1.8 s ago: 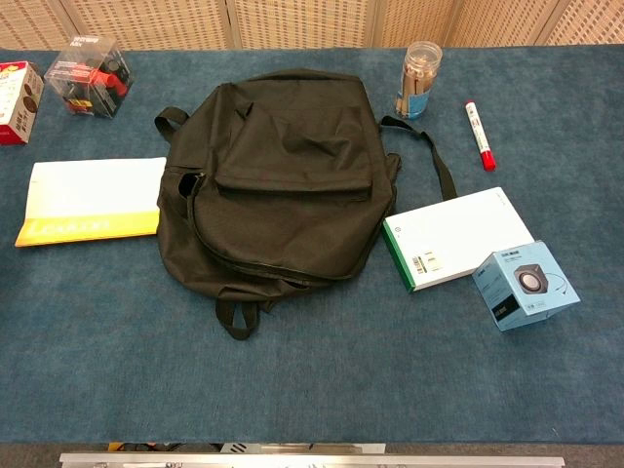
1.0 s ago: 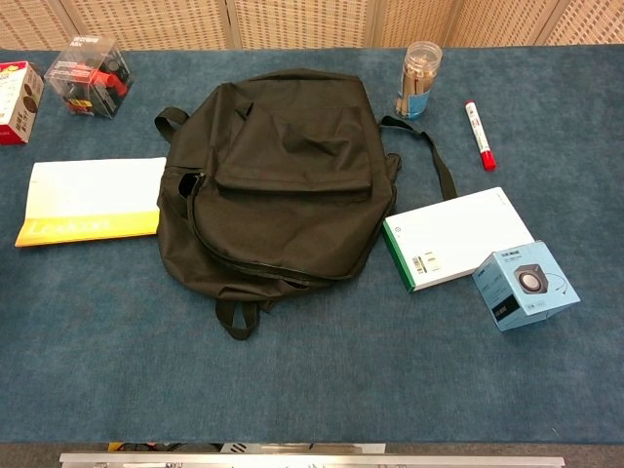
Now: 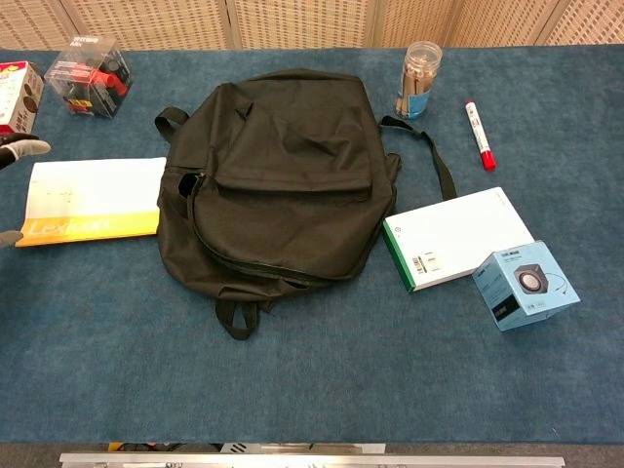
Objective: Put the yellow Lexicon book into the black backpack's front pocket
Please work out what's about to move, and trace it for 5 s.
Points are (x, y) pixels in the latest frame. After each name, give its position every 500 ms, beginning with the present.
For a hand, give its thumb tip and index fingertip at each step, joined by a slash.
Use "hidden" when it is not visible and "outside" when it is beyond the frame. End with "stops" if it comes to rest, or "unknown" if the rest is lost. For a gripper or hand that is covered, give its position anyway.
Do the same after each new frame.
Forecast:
yellow and white Lexicon book: (94, 200) (94, 200) (94, 200) (94, 200) (94, 200) (95, 200) (96, 199) (98, 194) (97, 184) (93, 174) (88, 169)
left robot hand: (19, 235)/(47, 148) (33, 253)/(58, 173) (42, 252)/(67, 185) (49, 249)/(71, 192) (53, 248)/(75, 193) (56, 248)/(78, 194) (59, 246)/(80, 193) (63, 235)/(79, 191) (63, 213)/(71, 183) (59, 194)/(58, 176) (48, 195)/(43, 181)

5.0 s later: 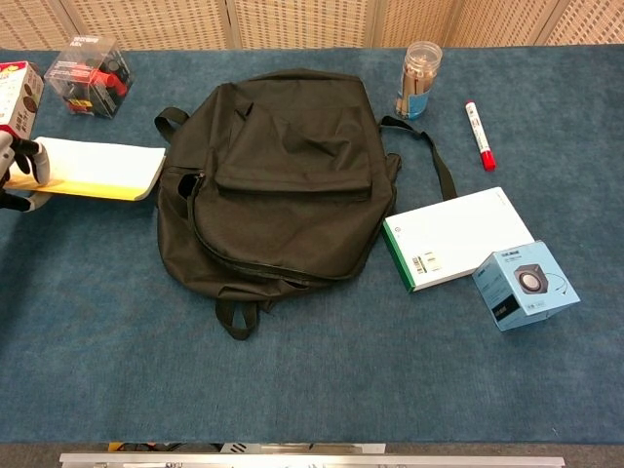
yellow and white Lexicon book: (88, 169) (74, 153) (61, 133) (55, 132) (52, 141) (47, 143) (44, 140) (40, 138) (36, 135) (36, 136) (55, 151)
left robot hand: (48, 195)/(43, 181) (42, 188)/(33, 178) (14, 171)/(2, 158) outside outside outside outside outside outside outside outside
right robot hand: outside outside (589, 187)/(573, 60) (454, 237)/(405, 126) (364, 272)/(313, 169) (314, 281)/(267, 186) (294, 283)/(249, 191) (287, 285)/(242, 194) (292, 215)/(264, 169) (296, 147)/(281, 129) (290, 99)/(278, 82)

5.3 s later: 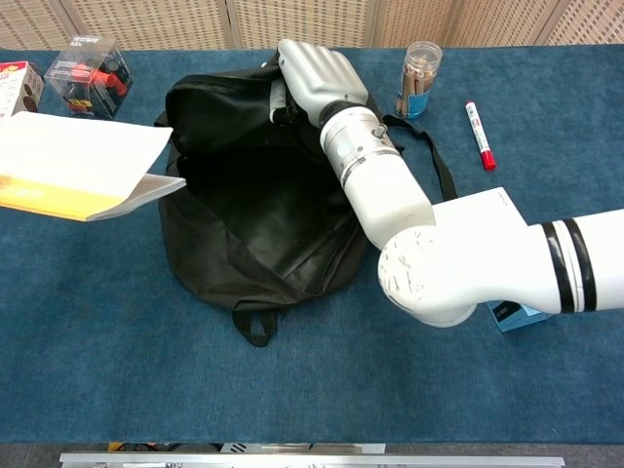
yellow and white Lexicon book: (77, 165) (135, 196) (180, 220) (209, 219) (221, 191) (227, 182) (236, 183) (247, 184) (259, 186) (271, 189) (273, 187)
black backpack: (273, 185) (267, 179) (263, 177) (259, 176) (256, 176) (254, 175) stops
left robot hand: outside (50, 224)/(40, 210) (106, 240)/(103, 226) (143, 239)/(139, 226) (172, 216)/(164, 203) (178, 209)/(171, 198) (183, 211)/(179, 201) (196, 213)/(195, 202) (212, 213)/(215, 201) (225, 218)/(229, 207) (226, 214)/(237, 198)
right robot hand: (277, 84)/(266, 66) (250, 67)/(238, 49) (241, 58)/(230, 38) (232, 59)/(221, 39) (224, 63)/(214, 43) (219, 58)/(209, 37) (219, 52)/(209, 30) stops

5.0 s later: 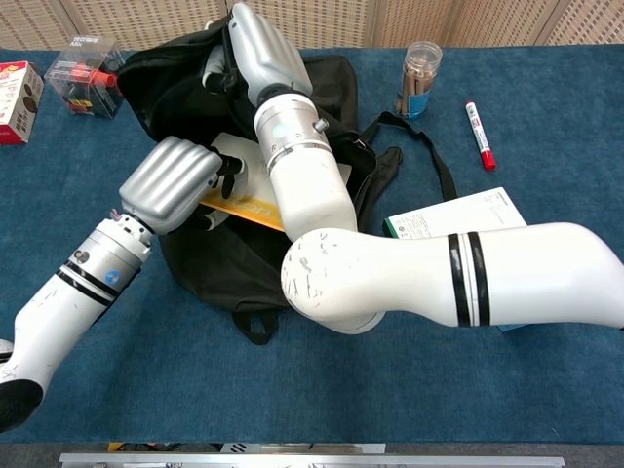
yellow and white Lexicon book: (273, 187) (257, 196) (251, 200) (250, 203) (271, 206) (265, 205) (251, 203) stops
left robot hand: (226, 214)/(237, 198) (207, 214)/(232, 160) (186, 217)/(217, 149) (183, 219)/(218, 154) (215, 221)/(253, 156) (209, 224)/(248, 159) (183, 223)/(220, 161) (189, 222)/(227, 161) (196, 222)/(235, 164) (215, 225)/(253, 166) (163, 216)/(197, 152)
right robot hand: (217, 48)/(209, 26) (221, 49)/(212, 27) (224, 51)/(215, 28) (225, 56)/(215, 34) (224, 59)/(215, 38) (232, 58)/(222, 37) (240, 60)/(230, 39) (241, 61)/(230, 41) (240, 61)/(230, 41) (239, 62)/(228, 42) (244, 64)/(233, 44)

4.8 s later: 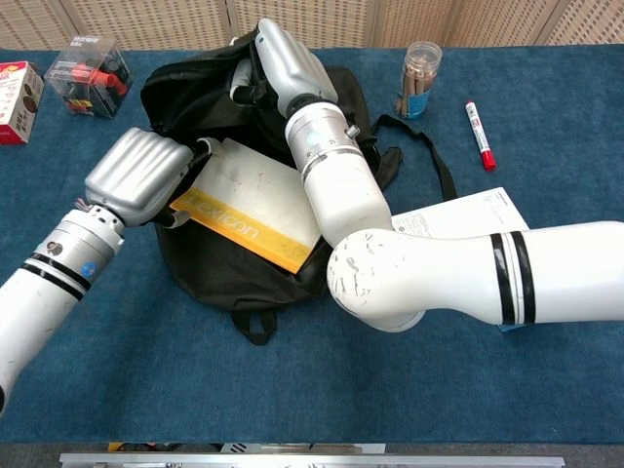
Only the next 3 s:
black backpack: (260, 176) (262, 181) (267, 190) stops
left robot hand: (187, 215)/(221, 153) (127, 215)/(159, 147) (76, 203)/(100, 127) (48, 192)/(67, 112) (24, 181)/(38, 98) outside outside
right robot hand: (244, 61)/(233, 41) (245, 86)/(231, 57) (242, 167)/(221, 99) (235, 200)/(208, 99) (273, 170)/(250, 59) (408, 116)/(388, 51) (569, 119)/(553, 79)

